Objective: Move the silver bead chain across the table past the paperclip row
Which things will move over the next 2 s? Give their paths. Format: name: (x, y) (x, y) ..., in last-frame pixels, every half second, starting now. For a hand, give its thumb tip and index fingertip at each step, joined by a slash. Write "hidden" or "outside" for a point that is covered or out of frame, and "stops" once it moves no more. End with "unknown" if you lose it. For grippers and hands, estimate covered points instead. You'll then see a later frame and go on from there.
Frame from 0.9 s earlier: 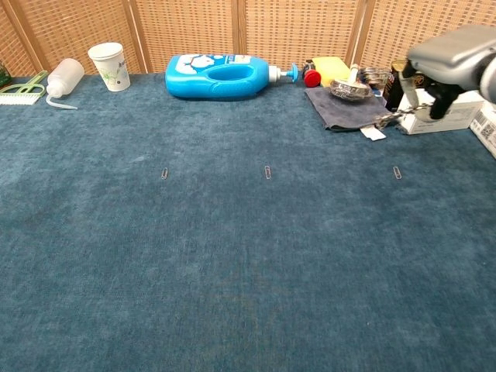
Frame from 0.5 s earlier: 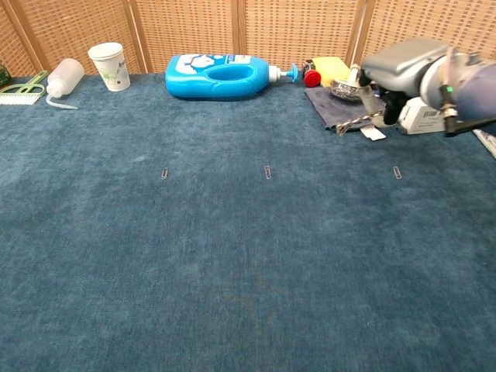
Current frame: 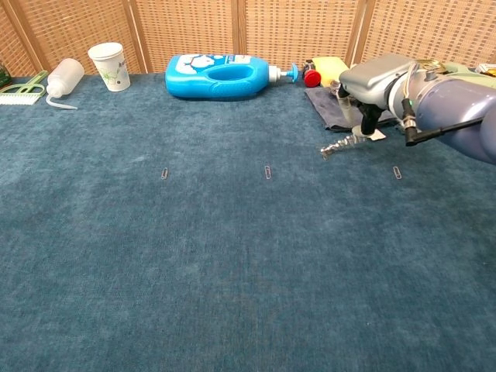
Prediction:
five-fingered robot hand: (357, 133)/(350, 121) (365, 110)/(345, 78) (422, 64)/(405, 34) outside outside

